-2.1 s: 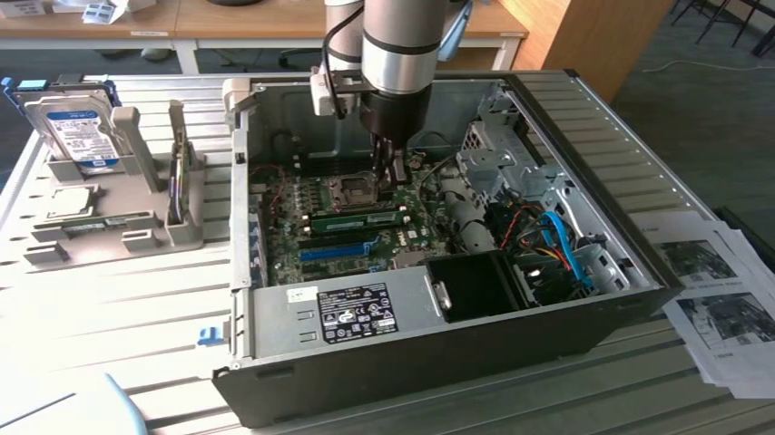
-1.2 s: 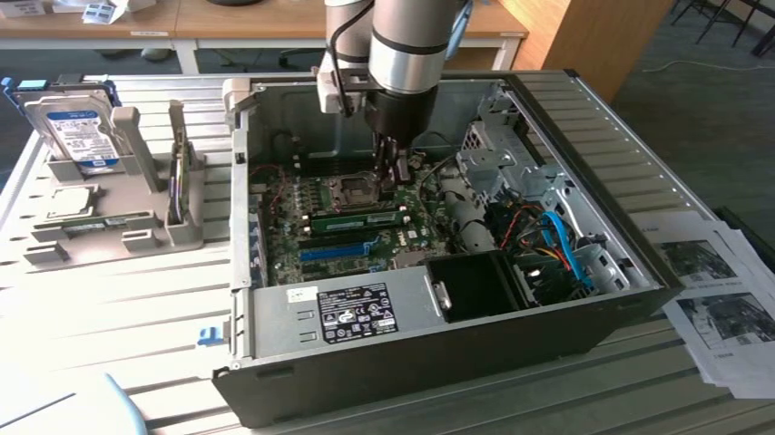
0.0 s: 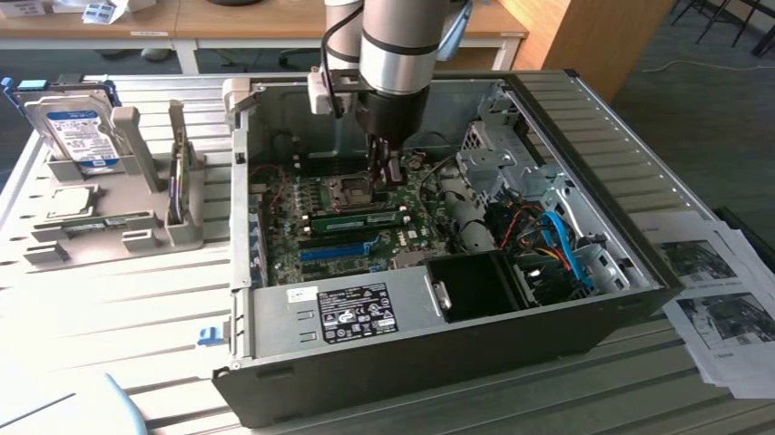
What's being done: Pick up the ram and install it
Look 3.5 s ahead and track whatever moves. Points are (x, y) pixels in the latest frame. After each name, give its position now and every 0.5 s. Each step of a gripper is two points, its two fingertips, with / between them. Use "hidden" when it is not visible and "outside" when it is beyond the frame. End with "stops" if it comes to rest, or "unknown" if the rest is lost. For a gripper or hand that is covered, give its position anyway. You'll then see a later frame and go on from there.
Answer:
gripper: (407, 227)/(407, 232) (408, 222)/(408, 227) (409, 216)/(409, 220) (409, 210)/(410, 215) (410, 206)/(410, 210) stops

